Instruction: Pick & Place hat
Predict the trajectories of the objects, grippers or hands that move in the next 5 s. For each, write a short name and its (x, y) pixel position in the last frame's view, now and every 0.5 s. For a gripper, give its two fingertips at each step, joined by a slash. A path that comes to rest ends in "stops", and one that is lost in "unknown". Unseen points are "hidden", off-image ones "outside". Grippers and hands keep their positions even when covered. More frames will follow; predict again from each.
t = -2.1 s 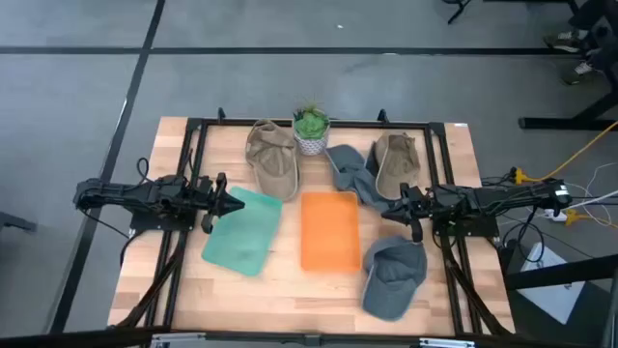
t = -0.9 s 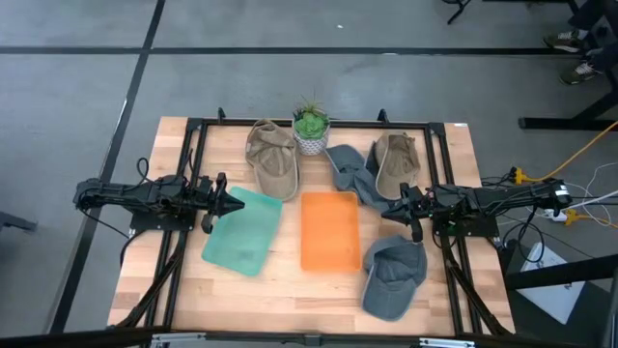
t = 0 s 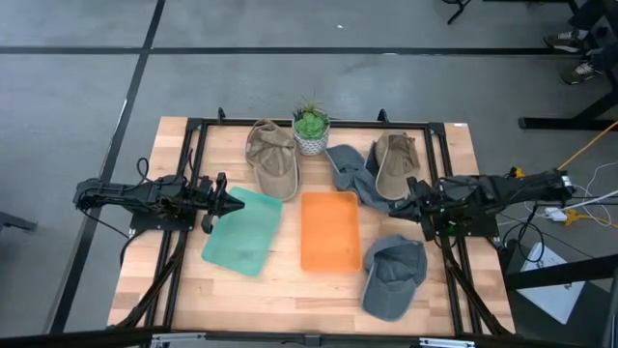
robot's right gripper: (388, 218)/(388, 217) (364, 239)/(364, 239) (341, 241)/(341, 240) (353, 189)/(353, 189) (368, 184)/(368, 184) (372, 179)/(373, 179) (369, 177)/(371, 175) (366, 181)/(377, 174) (376, 175)/(388, 171) (375, 176)/(386, 172) (380, 177)/(385, 175)

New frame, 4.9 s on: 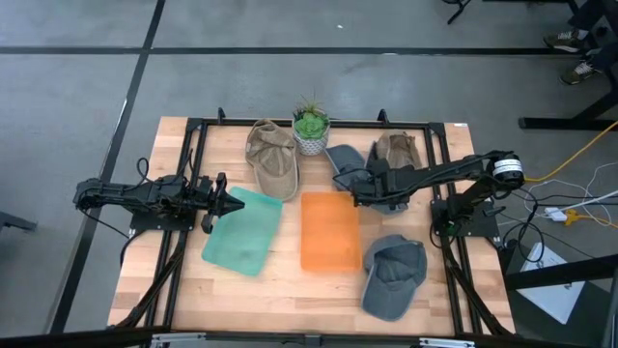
tan baseball cap: (397, 162) (391, 153) (380, 140) (345, 148) (315, 153) (304, 150) (293, 149) (286, 148) (279, 147) stops
robot's left gripper: (246, 206)/(245, 207) (246, 206)/(245, 207) (246, 206)/(245, 207) (245, 205)/(245, 207) (245, 205)/(245, 206) (242, 196)/(242, 197) (245, 195)/(244, 197) (263, 166)/(266, 177) (267, 148)/(278, 166) (256, 153)/(267, 172) (257, 168)/(265, 188)
robot's right gripper: (379, 177)/(387, 175) (383, 169)/(385, 168) (373, 156)/(374, 155) (348, 160)/(349, 159) (343, 168)/(344, 168) (331, 166)/(332, 165) (322, 165)/(323, 164) (318, 164)/(319, 163) (312, 166)/(313, 165) stops

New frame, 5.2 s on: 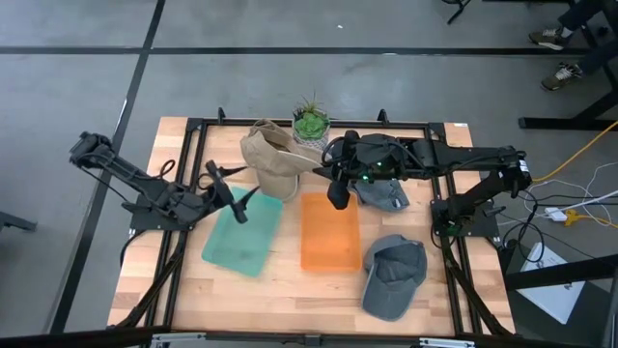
tan baseball cap: (278, 153) (276, 155) (274, 159) (275, 160) (278, 169) (279, 185) (276, 197) (273, 198) (271, 200) (271, 208) (273, 217)
robot's left gripper: (248, 166)/(259, 184) (249, 158)/(262, 175) (258, 159)/(268, 177) (260, 161)/(264, 168) (267, 179)/(268, 181) (267, 210)/(267, 212) (261, 224)/(260, 225) (262, 215)/(261, 217) (264, 192)/(263, 193) (264, 198)/(264, 200) (268, 209)/(267, 210)
robot's right gripper: (314, 170)/(314, 169) (310, 173)/(310, 172) (310, 174)/(310, 172) (310, 175)/(310, 174) (313, 178)/(313, 177) (317, 189)/(318, 186) (318, 188)/(319, 182) (309, 194)/(311, 176) (286, 198)/(287, 181) (276, 200)/(275, 182) (272, 212)/(269, 194)

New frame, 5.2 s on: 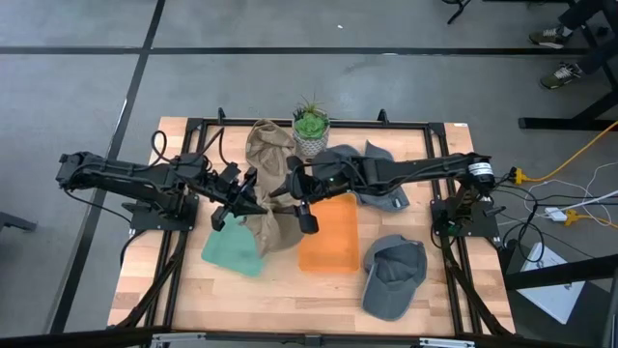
tan baseball cap: (273, 221) (278, 218) (284, 184) (284, 186) (285, 188) (261, 227) (243, 252) (245, 247) (249, 249) (252, 250) (260, 245)
robot's left gripper: (269, 209)/(268, 211) (271, 209)/(267, 217) (274, 184)/(274, 197) (271, 170)/(274, 184) (273, 181)/(274, 185) (257, 226)/(257, 226) (236, 238)/(236, 238) (241, 236)/(241, 236) (242, 235)/(242, 235) (247, 231)/(247, 231) (249, 233)/(249, 233)
robot's right gripper: (272, 213)/(269, 199) (280, 211)/(279, 210) (289, 179)/(289, 179) (289, 177)/(289, 177) (286, 177)/(287, 174) (290, 209)/(289, 196) (282, 221)/(274, 203) (269, 209)/(262, 192) (266, 211)/(257, 195) (271, 221)/(267, 216) (286, 231)/(286, 231)

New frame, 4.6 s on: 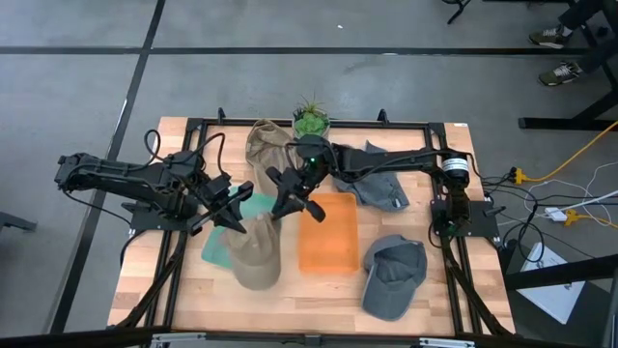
tan baseball cap: (253, 250) (262, 244) (271, 237) (311, 237) (327, 220) (328, 233) (328, 232) (324, 229) (321, 226) (322, 222) (323, 219)
robot's left gripper: (248, 231)/(247, 231) (249, 233)/(249, 233) (254, 223)/(253, 224) (264, 208)/(256, 219) (265, 206)/(256, 219) (265, 206)/(256, 219) (265, 206)/(256, 219) (267, 203)/(258, 216) (269, 198)/(261, 212) (269, 200)/(261, 213) (272, 188)/(268, 202)
robot's right gripper: (273, 222)/(271, 220) (288, 232)/(287, 231) (297, 231)/(297, 231) (308, 227)/(308, 227) (331, 219)/(331, 219) (328, 222)/(328, 222) (331, 228)/(331, 228) (328, 216)/(328, 216) (331, 206)/(331, 206) (332, 196)/(332, 195) (338, 198)/(337, 187)

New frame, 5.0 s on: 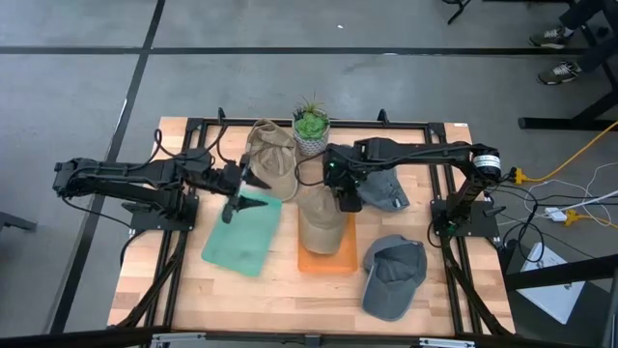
tan baseball cap: (272, 159) (272, 159) (272, 159) (272, 159) (272, 159) (265, 155) (259, 151) stops
robot's left gripper: (272, 188)/(268, 202) (277, 174)/(278, 187) (286, 162)/(292, 172) (288, 158)/(296, 166) (289, 162)/(297, 169) (280, 165)/(289, 172) (272, 166)/(276, 169) (273, 167)/(279, 172) (271, 159)/(279, 166) (268, 167)/(276, 175) (261, 170)/(265, 174)
robot's right gripper: (338, 198)/(337, 187) (341, 190)/(342, 177) (354, 184)/(356, 171) (352, 184)/(354, 171) (351, 184)/(354, 171) (351, 184)/(354, 171) (349, 183)/(351, 170) stops

